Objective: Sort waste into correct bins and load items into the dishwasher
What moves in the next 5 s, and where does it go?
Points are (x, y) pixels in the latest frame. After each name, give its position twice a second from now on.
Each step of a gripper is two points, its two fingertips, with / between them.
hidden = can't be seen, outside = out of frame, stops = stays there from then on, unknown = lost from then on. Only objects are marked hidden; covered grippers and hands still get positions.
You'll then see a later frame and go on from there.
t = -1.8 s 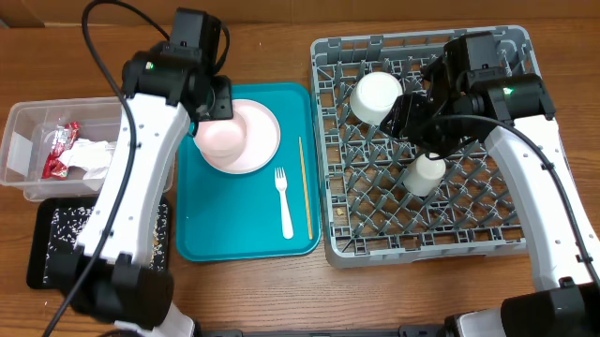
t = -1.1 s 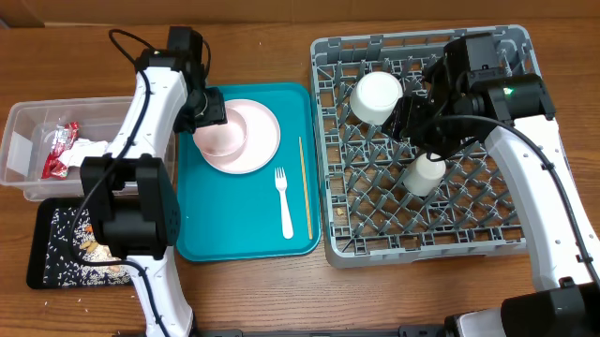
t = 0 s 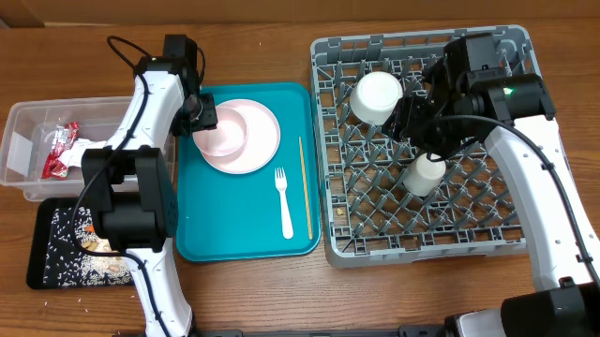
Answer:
small pink bowl: (220, 134) (225, 124) (274, 134) (317, 146) (321, 142) (333, 146) (339, 135) (344, 123) (401, 93) (507, 50) (500, 64)
robot's left gripper: (192, 131)/(210, 127) (201, 131)/(201, 131) (224, 115)/(224, 115) (289, 142)/(290, 142) (295, 139)/(296, 139) (304, 141)/(304, 141) (298, 137)/(298, 137) (293, 135)/(304, 137) (246, 95)/(294, 94) stops
robot's right gripper: (384, 132)/(411, 140) (384, 132)/(411, 140) (374, 141)/(407, 148) (344, 154)/(378, 152) (341, 141)/(366, 141) (348, 137)/(359, 137) (350, 138)/(363, 139) (354, 132)/(354, 132) (426, 82)/(426, 82) (523, 57)/(523, 57) (511, 71)/(511, 71)

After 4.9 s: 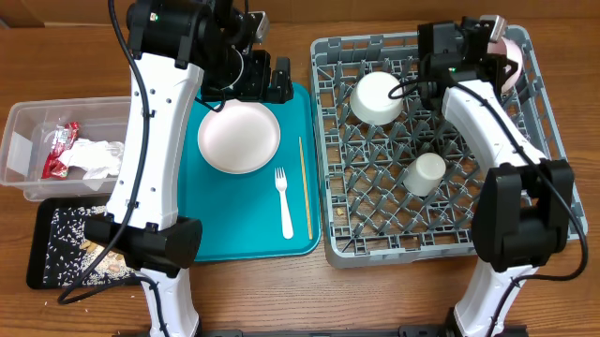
small pink bowl: (502, 64) (495, 65) (489, 66) (497, 84) (489, 91) (468, 104) (458, 110) (458, 110) (453, 113) stops
robot's right gripper: (513, 70)/(514, 70) (503, 81)/(504, 81) (490, 73)/(490, 73) (513, 75)/(513, 75) (494, 83)/(494, 83) (456, 89)/(477, 72) (420, 81)/(449, 64) (489, 69)/(494, 69) (456, 100)/(459, 102) (448, 94)/(453, 97) (351, 143)/(357, 143)

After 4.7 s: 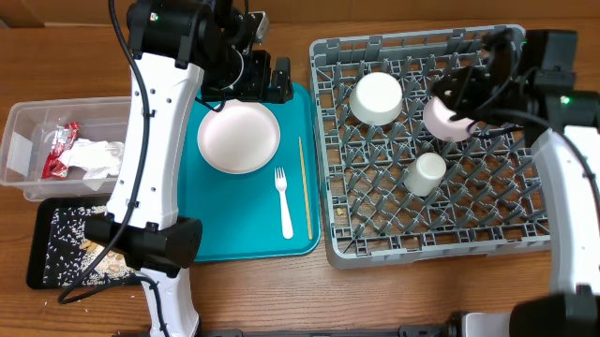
pink plate: (239, 136) (239, 136) (239, 136) (239, 136) (239, 136) (239, 136) (235, 149) (234, 114) (416, 41) (471, 57) (451, 69)
robot's left gripper: (243, 95)/(292, 94) (244, 94)/(293, 93) (121, 90)/(169, 69) (78, 96)/(126, 67) stops
robot's right gripper: (427, 90)/(432, 92) (320, 168)/(326, 166) (279, 164)/(293, 159) (256, 129)/(277, 124) (267, 137)/(285, 133) (269, 139)/(283, 136) (274, 139)/(274, 139) (271, 104)/(271, 104) (471, 57)/(471, 57) (504, 72)/(504, 72) (464, 63)/(464, 63)

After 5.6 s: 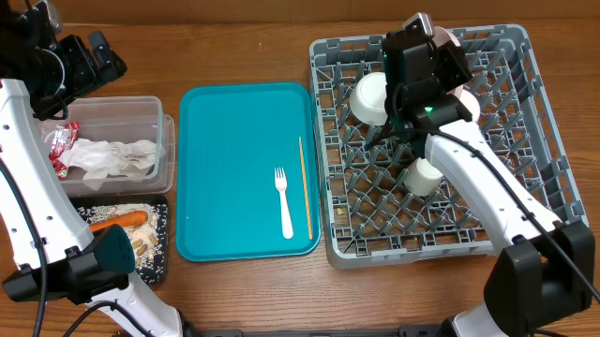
pink plate: (442, 70) (424, 82) (421, 92) stops
robot's right gripper: (458, 57)/(458, 57) (425, 70)/(437, 60) (411, 51)/(455, 36) (259, 146)/(300, 118) (241, 196)/(279, 180) (262, 205)/(286, 203) (265, 209)/(290, 210) (264, 215)/(289, 216) (272, 217)/(290, 218) (277, 214)/(295, 215) (280, 213)/(287, 213)

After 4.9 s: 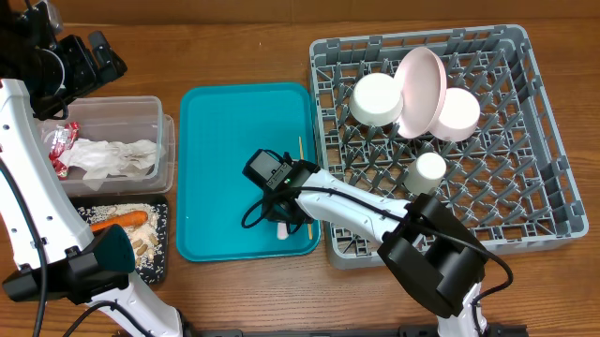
white plastic fork: (282, 203) (278, 202) (308, 189) (337, 177) (366, 164) (384, 173) (382, 177) (362, 172) (366, 168) stops
robot's right gripper: (279, 213)/(288, 213) (279, 211)/(279, 211) (278, 210)/(278, 210) (275, 199)/(275, 199) (368, 169)/(368, 169) (385, 179)/(385, 179) (381, 183)/(382, 183) (364, 182)/(389, 177) (314, 160)/(333, 157) (237, 191)/(265, 180) (265, 194)/(293, 189)

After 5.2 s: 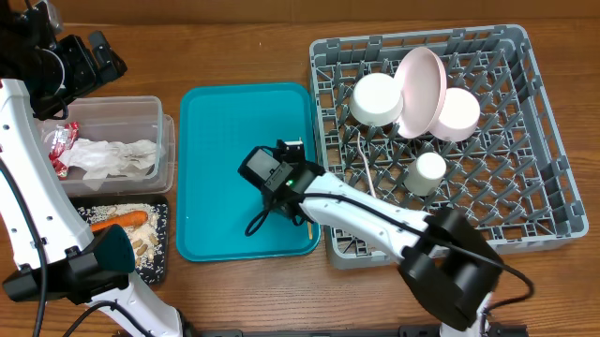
wooden chopstick: (306, 187) (306, 187) (297, 190) (289, 192) (289, 194) (289, 197) (335, 172) (375, 154) (374, 163) (371, 174) (372, 183)
robot's right gripper: (276, 194)/(304, 191) (280, 189)/(306, 187) (284, 186)/(308, 183) (284, 189)/(297, 188) (286, 191)/(288, 191) (290, 193)/(290, 193) (321, 160)/(321, 160) (380, 149)/(380, 149) (373, 159)/(373, 159) (351, 163)/(385, 160) (319, 131)/(365, 129)

